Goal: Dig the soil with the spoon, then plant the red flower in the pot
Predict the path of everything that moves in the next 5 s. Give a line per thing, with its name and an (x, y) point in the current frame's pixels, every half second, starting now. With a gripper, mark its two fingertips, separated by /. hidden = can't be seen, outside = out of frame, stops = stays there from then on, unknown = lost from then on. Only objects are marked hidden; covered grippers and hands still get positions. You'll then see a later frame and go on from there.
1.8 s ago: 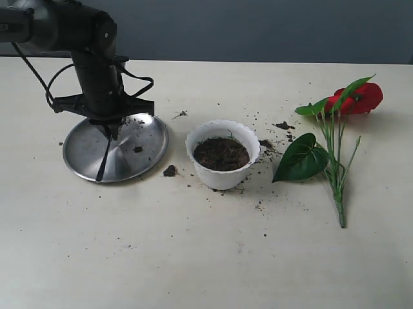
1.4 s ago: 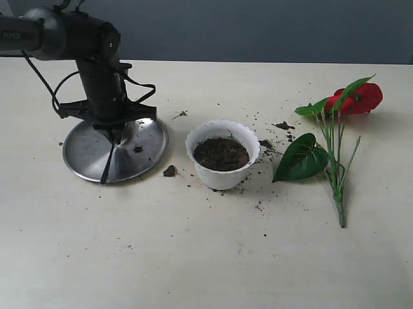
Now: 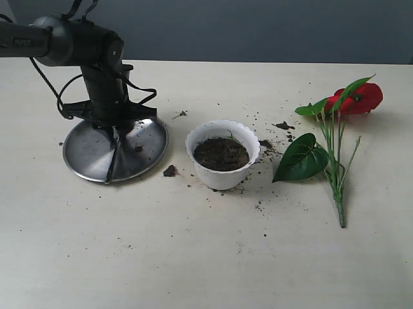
metal spoon: (117, 145) (121, 144) (125, 143) stops
robot's left gripper: (114, 141)/(125, 141) (103, 142)/(135, 143) (101, 122)/(134, 122) (102, 59)/(103, 59) outside outside outside outside outside outside outside

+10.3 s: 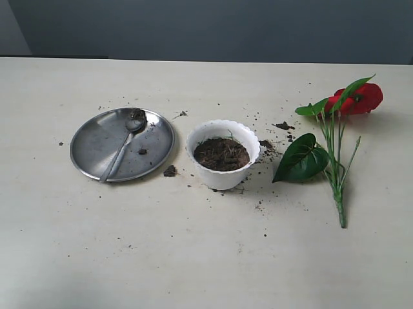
red flower with green leaves: (330, 139) (330, 139) (330, 139) (330, 139) (330, 139) (330, 139) (330, 139) (330, 141) (330, 145) (330, 148) (330, 149)
robot's right gripper: outside outside (394, 36)/outside (380, 12)/outside (324, 72)/(376, 96) (315, 90)/(372, 100) (304, 118)/(357, 124) (303, 135)/(355, 137) (302, 145)/(352, 146) (294, 158)/(344, 156) (293, 161)/(342, 159)

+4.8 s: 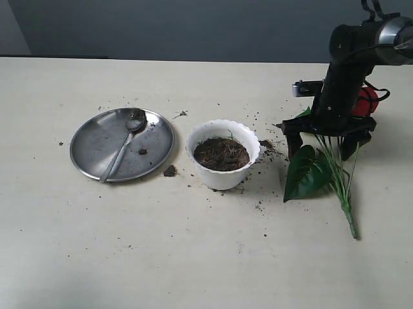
red flower with green leaves: (330, 149) (330, 149) (330, 148) (330, 148) (328, 147) (325, 146) (321, 145) (321, 145) (318, 123) (340, 108) (371, 91)
robot's right gripper: (293, 160)/(342, 159) (293, 161)/(342, 159) (288, 157)/(337, 157) (287, 156)/(336, 156) (290, 155)/(338, 154) (304, 154)/(326, 154) (312, 153)/(319, 153) (312, 153)/(319, 153) (312, 120)/(318, 120) (325, 104)/(333, 104) (365, 86)/(374, 86)

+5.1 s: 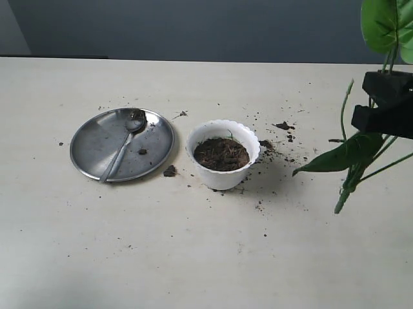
red flower with green leaves: (378, 87) (323, 58) (269, 28) (243, 40) (235, 50) (230, 50) (229, 52) (226, 58) (223, 67) (222, 70) (224, 76)
robot's right gripper: (362, 76)/(372, 74) (321, 28)/(331, 24) outside (225, 30)/(231, 25) (216, 39)/(221, 33) (210, 42)/(215, 37) (208, 44)/(213, 39) (207, 50)/(212, 45) (203, 61)/(207, 56) (200, 66)/(205, 61) (202, 77)/(207, 73)

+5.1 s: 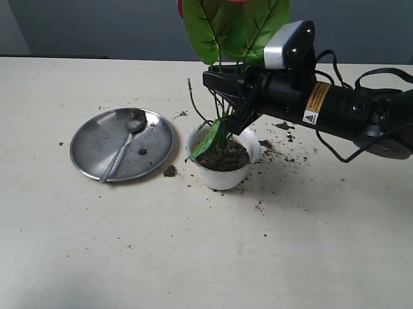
red flower with green leaves: (225, 78) (223, 86) (225, 85) (222, 84) (219, 83) (215, 83) (212, 83) (208, 83) (205, 83) (209, 83) (217, 85)
robot's right gripper: (203, 79)/(208, 75) (202, 86)/(206, 82) (206, 88)/(210, 85) (212, 98)/(216, 95) (213, 98)/(218, 95) (214, 102)/(218, 99) (215, 104)/(219, 101) (221, 113)/(225, 110) (225, 112)/(229, 109) (228, 114)/(233, 112) (231, 110)/(236, 107)

